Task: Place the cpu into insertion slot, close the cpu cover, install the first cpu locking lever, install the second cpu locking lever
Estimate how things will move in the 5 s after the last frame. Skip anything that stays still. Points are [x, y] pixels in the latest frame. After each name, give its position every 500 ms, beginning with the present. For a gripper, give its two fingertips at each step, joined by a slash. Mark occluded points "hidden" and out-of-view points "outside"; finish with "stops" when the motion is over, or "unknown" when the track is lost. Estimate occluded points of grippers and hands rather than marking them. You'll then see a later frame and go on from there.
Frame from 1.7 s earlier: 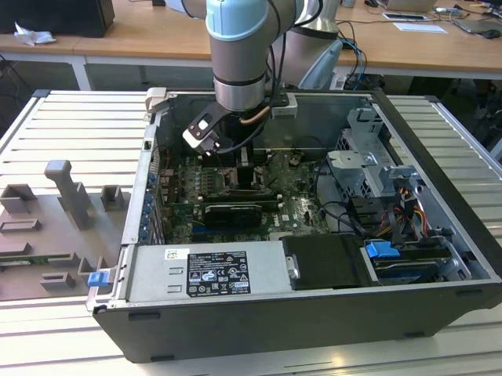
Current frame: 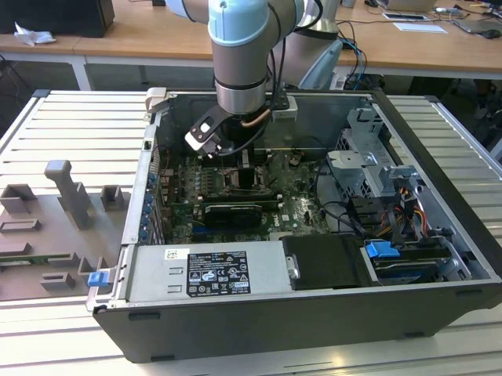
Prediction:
gripper: [247, 191]/[245, 173] [247, 191]/[245, 173] [247, 190]/[245, 171] [247, 187]/[245, 170] [246, 181]/[246, 175] [246, 178]/[246, 178] stops

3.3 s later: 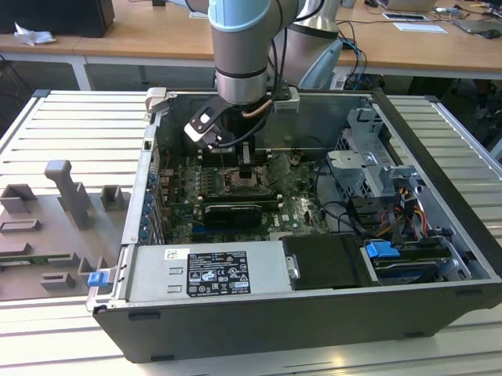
gripper: [246, 178]/[246, 178] [246, 177]/[246, 177] [247, 177]/[247, 177] [247, 177]/[247, 176] [247, 176]/[247, 176] [247, 175]/[247, 174] [247, 173]/[247, 173] [248, 168]/[247, 168] [250, 168]/[250, 168] stops

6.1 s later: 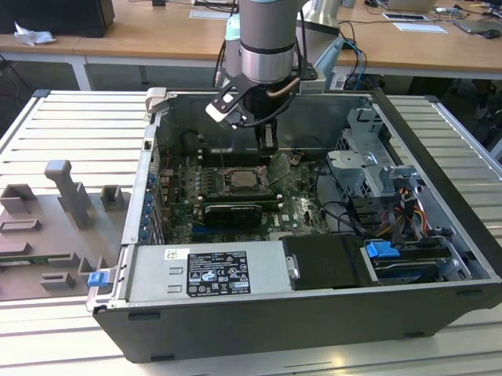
gripper: [264, 164]/[264, 163] [269, 162]/[269, 162] [276, 162]/[275, 161] [277, 162]/[277, 161] [278, 162]/[278, 161] [281, 161]/[281, 161] [282, 161]/[282, 161] [284, 161]/[284, 161] [286, 161]/[286, 161] [291, 161]/[291, 161] [296, 161]/[296, 161]

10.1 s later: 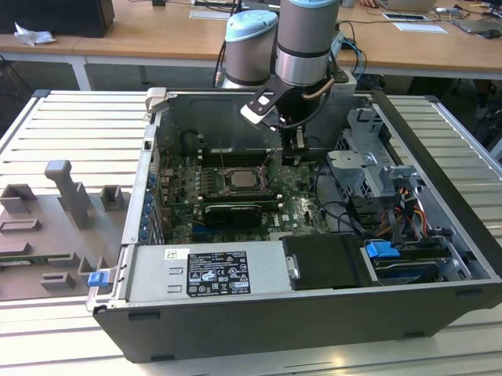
gripper: [287, 165]/[287, 165] [287, 165]/[287, 165] [286, 165]/[286, 165] [286, 165]/[286, 165] [285, 165]/[285, 165] [285, 165]/[285, 165] [284, 165]/[284, 165] [283, 165]/[283, 165] [282, 165]/[282, 165] [279, 165]/[279, 165] [275, 165]/[275, 165]

